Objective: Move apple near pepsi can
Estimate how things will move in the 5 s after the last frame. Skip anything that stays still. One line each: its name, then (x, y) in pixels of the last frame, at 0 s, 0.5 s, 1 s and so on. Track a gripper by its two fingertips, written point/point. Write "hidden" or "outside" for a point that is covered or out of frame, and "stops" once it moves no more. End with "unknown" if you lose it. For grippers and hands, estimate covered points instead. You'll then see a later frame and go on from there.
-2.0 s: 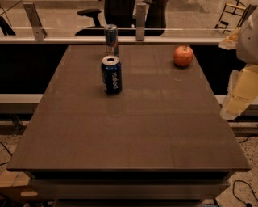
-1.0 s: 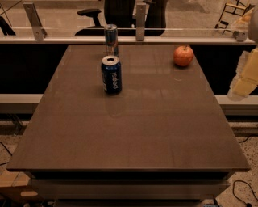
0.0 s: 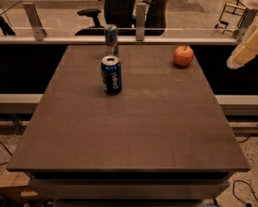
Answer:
robot gripper: (232, 64)/(244, 2) (220, 57)/(238, 5) (205, 58)/(225, 16) (197, 60)/(219, 23) (194, 60)/(216, 25) (190, 55)/(217, 25) (184, 53)/(214, 28) (178, 54)/(208, 33) (174, 55)/(202, 36) (177, 54)/(205, 36) (180, 53)/(206, 35)

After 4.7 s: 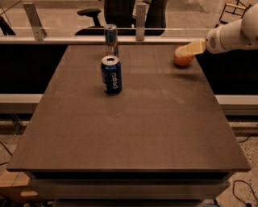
red apple: (183, 56) (183, 56) (183, 56) (183, 56) (183, 56) (183, 56) (184, 55) (186, 54) (187, 53) (188, 50) (191, 43)
robot gripper: (178, 53)/(206, 36) (181, 53)/(207, 34) (183, 53)/(207, 33) (185, 53)/(206, 32) (183, 57)/(201, 34) (181, 59)/(196, 37) (181, 57)/(191, 40) (182, 54)/(189, 43) (183, 53)/(189, 42) (184, 50)/(191, 39) (186, 43)/(194, 31)

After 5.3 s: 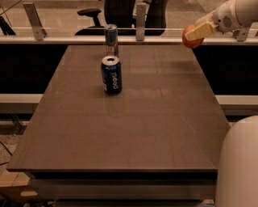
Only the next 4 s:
red apple: (193, 36) (191, 31) (188, 28) (183, 28) (178, 32) (171, 42) (166, 60) (170, 52) hidden
robot gripper: (188, 36)/(196, 23) (187, 30)/(195, 17) (183, 27)/(191, 12) (179, 28)/(187, 11) (174, 32)/(182, 14) (167, 35)/(173, 21) (164, 36)/(162, 32) (158, 41)/(157, 37) (154, 46)/(153, 41)

